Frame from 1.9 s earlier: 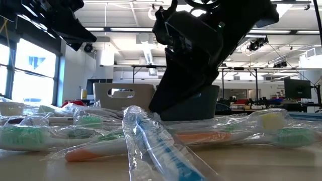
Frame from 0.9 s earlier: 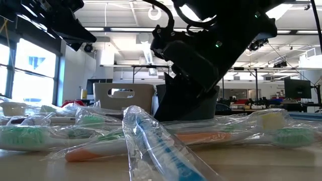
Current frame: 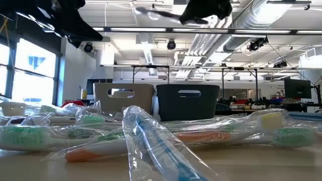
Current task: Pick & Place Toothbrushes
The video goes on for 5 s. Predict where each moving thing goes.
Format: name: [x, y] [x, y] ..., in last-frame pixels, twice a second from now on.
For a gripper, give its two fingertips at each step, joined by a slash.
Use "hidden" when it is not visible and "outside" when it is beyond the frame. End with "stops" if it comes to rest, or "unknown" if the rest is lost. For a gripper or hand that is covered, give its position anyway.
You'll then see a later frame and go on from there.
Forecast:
wrapped dark-bristled toothbrush: [172, 16] [174, 41] [172, 77] hidden hidden hidden hidden hidden hidden hidden hidden
robot's left gripper: [102, 38]/[102, 38] [104, 41]/[104, 41] [103, 41]/[103, 41] [104, 42]/[104, 42] [104, 42]/[104, 42] [104, 42]/[104, 42] [104, 42]/[104, 42] [104, 42]/[104, 42] stops
robot's right gripper: [182, 22]/[182, 23] [180, 45]/[180, 45] [174, 79]/[175, 79] [180, 91]/[180, 91] [178, 96]/[179, 96] [180, 98]/[184, 99] [176, 97]/[182, 98] [174, 61]/[177, 63] [184, 49]/[185, 50] [187, 39]/[187, 39] [195, 22]/[195, 22]

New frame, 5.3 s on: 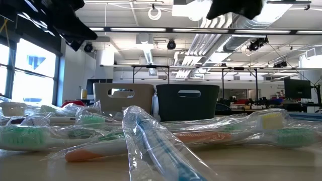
wrapped blue toothbrush: [161, 147] [161, 147] [161, 147] [161, 147] [161, 147] [161, 147] [162, 147] [163, 147] [171, 146] [219, 138] [220, 91]
robot's left gripper: [97, 37]/[97, 37] [106, 50]/[106, 50] [112, 63]/[112, 63] [115, 40]/[115, 40] [124, 58]/[124, 58] [143, 55]/[142, 55] [150, 76]/[127, 78] [146, 104]/[121, 106] [140, 116]/[117, 119] [120, 116]/[117, 116] [131, 99]/[130, 99]
robot's right gripper: [209, 19]/[209, 19] [241, 35]/[241, 35] [224, 56]/[224, 56] [236, 36]/[236, 36] [240, 34]/[240, 34] [239, 37]/[238, 37] [238, 44]/[238, 44] [237, 48]/[237, 48] stops

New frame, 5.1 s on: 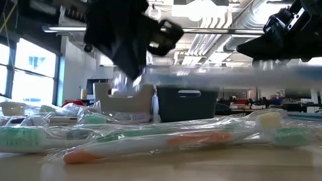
wrapped blue toothbrush: [220, 78] [224, 12] [206, 61] [173, 61] [140, 60] [107, 59] [120, 76] [128, 65] [128, 63] [127, 80] [126, 92]
robot's left gripper: [135, 78]/[135, 78] [193, 17]/[193, 17] [171, 55]/[171, 55] [142, 55]/[142, 55] [91, 50]/[91, 50] [94, 58]/[94, 58] [110, 74]/[110, 74] [118, 64]/[118, 64] [118, 66]/[118, 66] [115, 84]/[115, 84] [118, 89]/[118, 89]
robot's right gripper: [237, 50]/[237, 50] [239, 58]/[239, 58] [242, 57]/[242, 57] [242, 59]/[242, 59] [240, 59]/[240, 59] [239, 58]/[239, 58] [239, 60]/[239, 60] [239, 62]/[239, 63] stops

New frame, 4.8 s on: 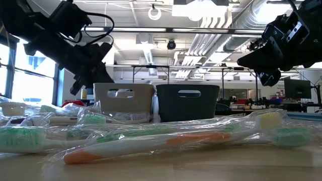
robot's left gripper: [117, 90]/[118, 89] [119, 89]/[120, 88] [118, 90]/[121, 86] [125, 81]/[128, 77] [125, 80]/[127, 77] [114, 68]/[114, 68] [94, 52]/[94, 52] [90, 51]/[90, 51] [93, 46]/[93, 46] [91, 49]/[91, 49] [92, 51]/[92, 51]
robot's right gripper: [238, 63]/[238, 63] [238, 63]/[238, 63] [238, 63]/[238, 63] [238, 63]/[238, 63] [239, 62]/[239, 62] [239, 62]/[239, 62] [239, 63]/[239, 63] [239, 63]/[239, 63] [240, 64]/[239, 64] [223, 47]/[223, 47] [187, 53]/[187, 53]

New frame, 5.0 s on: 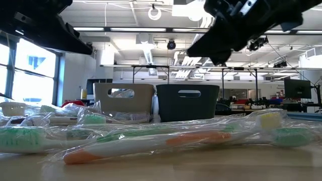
wrapped green toothbrush: [145, 125] [145, 125] [145, 125] [145, 125] [145, 125] [145, 105] [145, 53] [178, 9] [181, 31] [185, 66] [187, 89]
robot's left gripper: [92, 51]/[92, 51] [92, 51]/[92, 51] [93, 51]/[92, 51] [92, 51]/[92, 51] [92, 52]/[92, 52] [91, 53]/[91, 53] [91, 54]/[91, 54] [90, 56]/[90, 56] [89, 57]/[89, 57] [88, 61]/[88, 61] [87, 61]/[87, 61]
robot's right gripper: [187, 53]/[187, 53] [151, 72]/[151, 72] [155, 95]/[155, 96] [163, 101]/[162, 103] [169, 132]/[167, 132] [168, 132]/[167, 132] [160, 82]/[160, 83] [168, 6]/[169, 6] [182, 32]/[183, 32] [185, 67]/[186, 67] [182, 92]/[182, 92]

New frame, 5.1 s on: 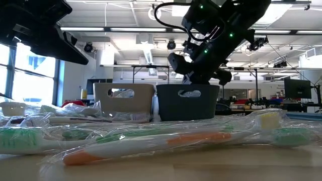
robot's right gripper: [182, 92]/[182, 92] [184, 97]/[186, 97] [179, 84]/[185, 86] [165, 47]/[166, 52] [167, 42]/[168, 48] [168, 39]/[169, 45] [183, 28]/[180, 38] [204, 49]/[204, 49] [218, 69]/[218, 69] [223, 84]/[223, 84] [230, 95]/[230, 96]

